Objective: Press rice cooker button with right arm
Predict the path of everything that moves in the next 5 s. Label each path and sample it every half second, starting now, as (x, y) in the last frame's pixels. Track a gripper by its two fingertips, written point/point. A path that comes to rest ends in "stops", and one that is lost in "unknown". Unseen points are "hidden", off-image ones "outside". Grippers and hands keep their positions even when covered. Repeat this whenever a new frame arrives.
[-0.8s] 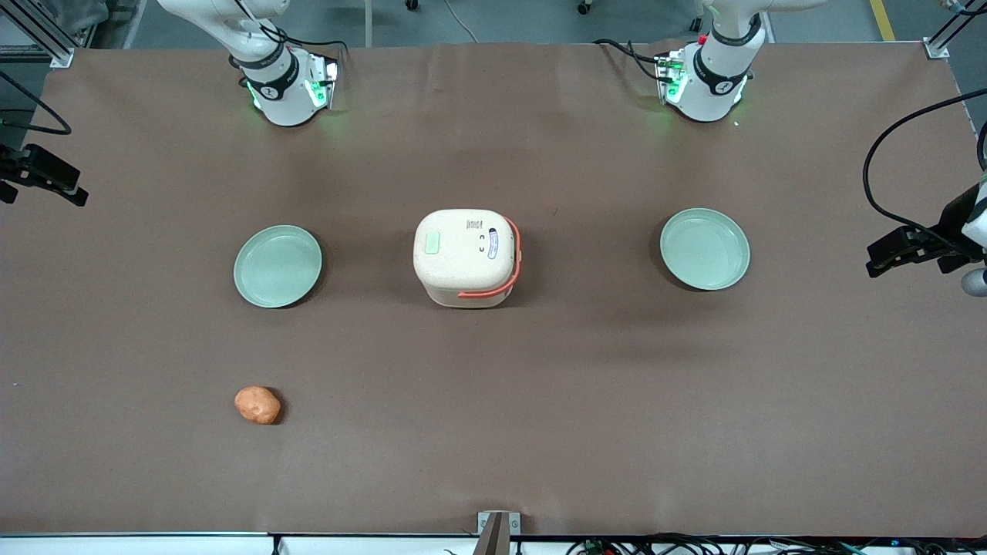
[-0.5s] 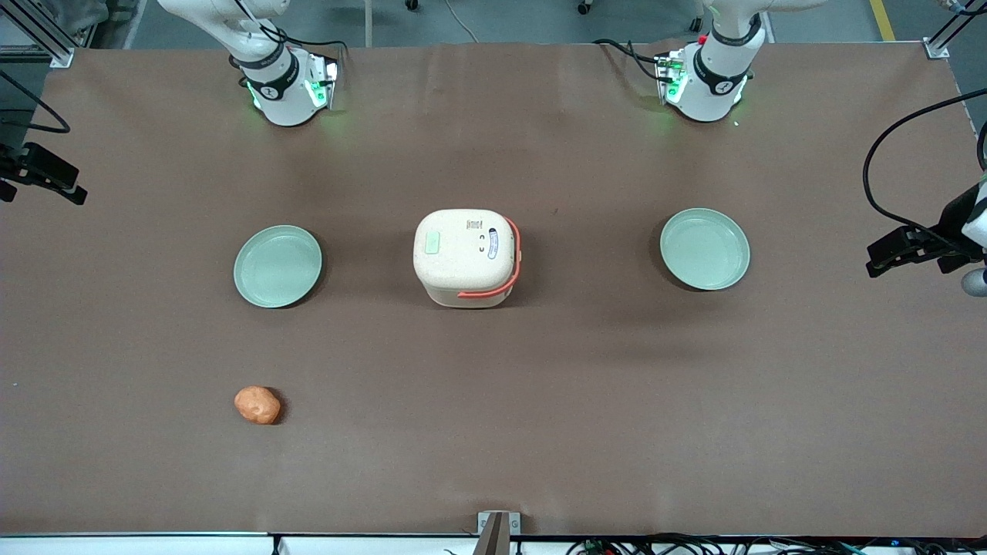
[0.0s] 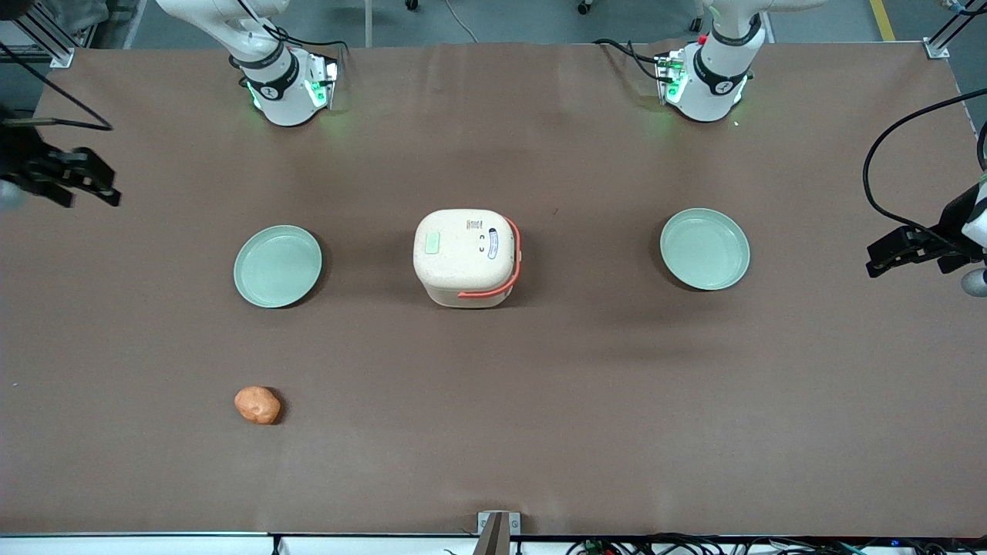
gripper: (77, 203)/(122, 201) (264, 226)/(265, 226) (391, 232)/(392, 232) (427, 237)/(428, 237) (437, 239)/(437, 239) (433, 239)/(434, 239) (431, 239)/(431, 239) (427, 238)/(428, 238) (424, 233)/(424, 233) (429, 236)/(429, 236) (431, 241)/(431, 241)

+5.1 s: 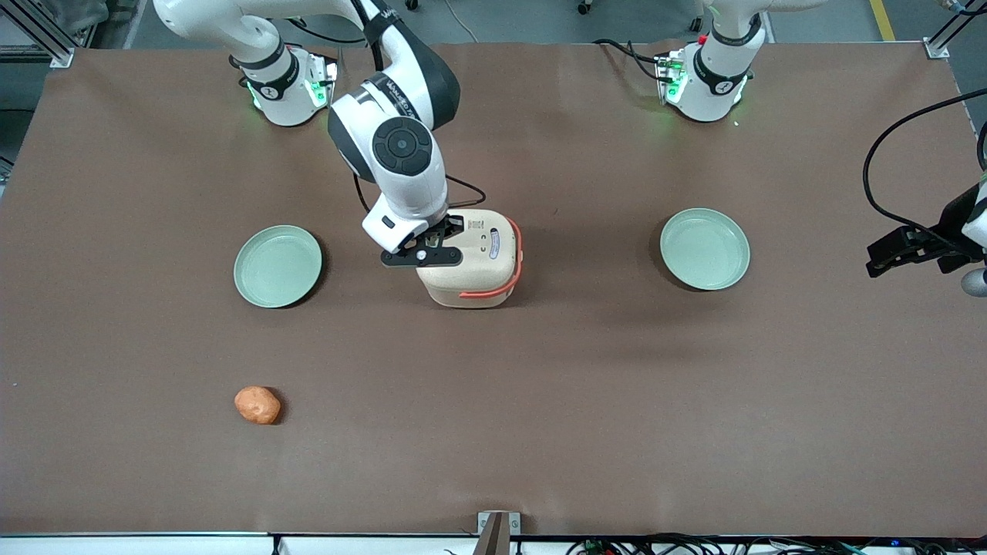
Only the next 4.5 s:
white rice cooker lid: (466, 250) (466, 250) (466, 250) (467, 241) (504, 227) stops
gripper: (431, 241)/(432, 241) (433, 244)/(434, 244) (434, 245)/(435, 245) (422, 229)/(423, 229) (294, 225)/(305, 226) (112, 229)/(161, 242) (9, 206)/(72, 208) (15, 194)/(79, 196) stops

